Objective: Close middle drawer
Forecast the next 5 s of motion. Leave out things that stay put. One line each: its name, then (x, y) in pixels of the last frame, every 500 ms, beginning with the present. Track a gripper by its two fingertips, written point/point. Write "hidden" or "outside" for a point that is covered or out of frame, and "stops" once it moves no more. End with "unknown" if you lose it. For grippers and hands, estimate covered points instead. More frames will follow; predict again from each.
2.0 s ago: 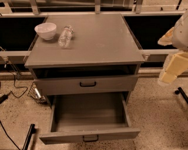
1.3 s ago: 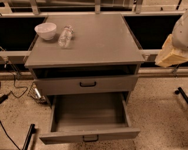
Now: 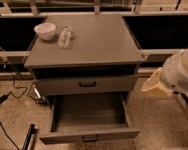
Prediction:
robot gripper: (142, 88)/(143, 91) (136, 105)/(136, 107) (134, 111)/(134, 113) (132, 119)/(133, 121) (129, 129)/(129, 132) (126, 137)/(126, 140) (124, 140)/(124, 142) (122, 143)/(122, 145) (121, 147)/(120, 148) (119, 149)/(119, 149) (120, 145)/(118, 146)

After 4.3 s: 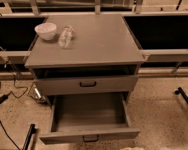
grey drawer with black handle: (89, 117) (89, 117) (89, 117) (89, 117) (89, 117) (89, 115) (89, 112) (89, 107) (89, 103) (88, 99) (88, 96)
robot gripper: (120, 149)/(120, 149) (119, 148)/(118, 148) (121, 141)/(119, 142) (120, 139)/(118, 141) (119, 137)/(117, 139) (117, 134)/(115, 135) (115, 129)/(114, 131) (113, 124)/(112, 125) (111, 118)/(109, 119) (109, 113)/(107, 114) (108, 109)/(107, 110)

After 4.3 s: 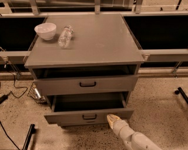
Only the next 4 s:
grey drawer with black handle: (88, 100) (88, 97) (88, 94) (88, 91) stops
robot gripper: (109, 115)/(108, 116) (109, 111)/(107, 112) (108, 106)/(106, 108) (108, 104)/(106, 105) (107, 104)/(105, 105) (106, 108)/(105, 109) (106, 114)/(105, 115) stops

